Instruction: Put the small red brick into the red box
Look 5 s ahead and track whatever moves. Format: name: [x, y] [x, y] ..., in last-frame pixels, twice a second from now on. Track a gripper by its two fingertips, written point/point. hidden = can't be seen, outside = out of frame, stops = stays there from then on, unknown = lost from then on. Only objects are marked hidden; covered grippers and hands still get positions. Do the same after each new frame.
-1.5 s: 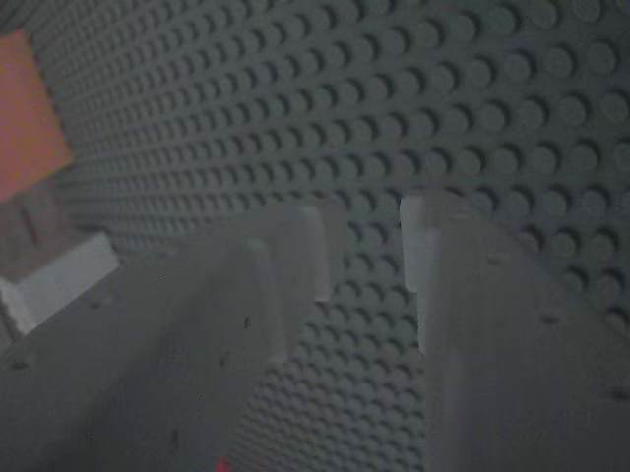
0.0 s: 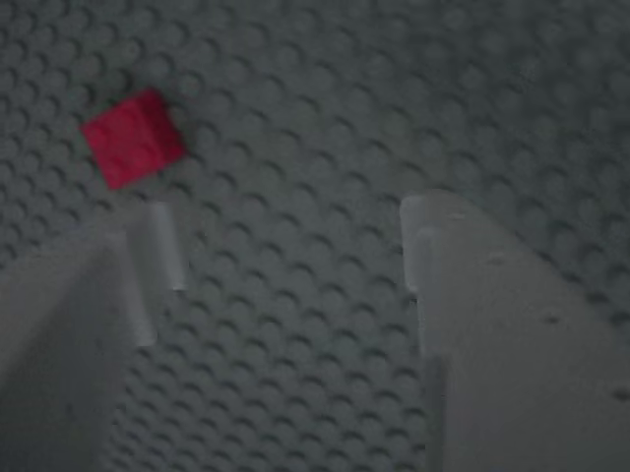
small red brick: [133, 139] [198, 169] [263, 198] [310, 209] [329, 191] [328, 191] [373, 176] [449, 150] [525, 125] hidden hidden
gray robot gripper: [185, 234]/[406, 232] [191, 234]/[406, 232] [197, 234]/[406, 232] [218, 234]/[406, 232] [262, 234]/[406, 232] [261, 234]/[406, 232] [256, 234]/[406, 232] [248, 233]/[406, 232] [239, 233]/[406, 232] [287, 234]/[406, 232] [334, 235]/[406, 232]

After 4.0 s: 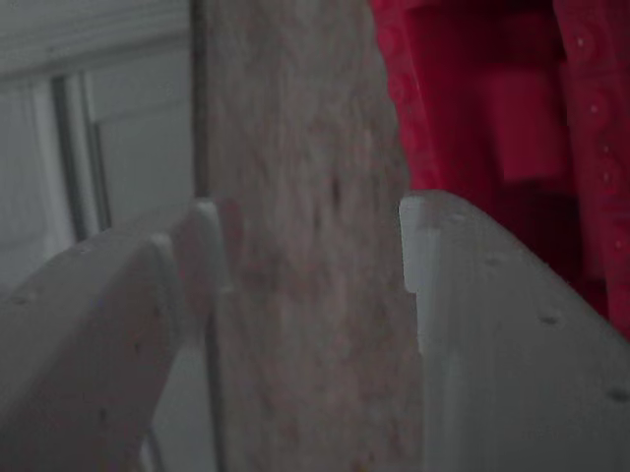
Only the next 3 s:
gray robot gripper: [239, 233]/[406, 232] [287, 234]/[406, 232] [334, 235]/[406, 232] [372, 236]/[406, 232] stops

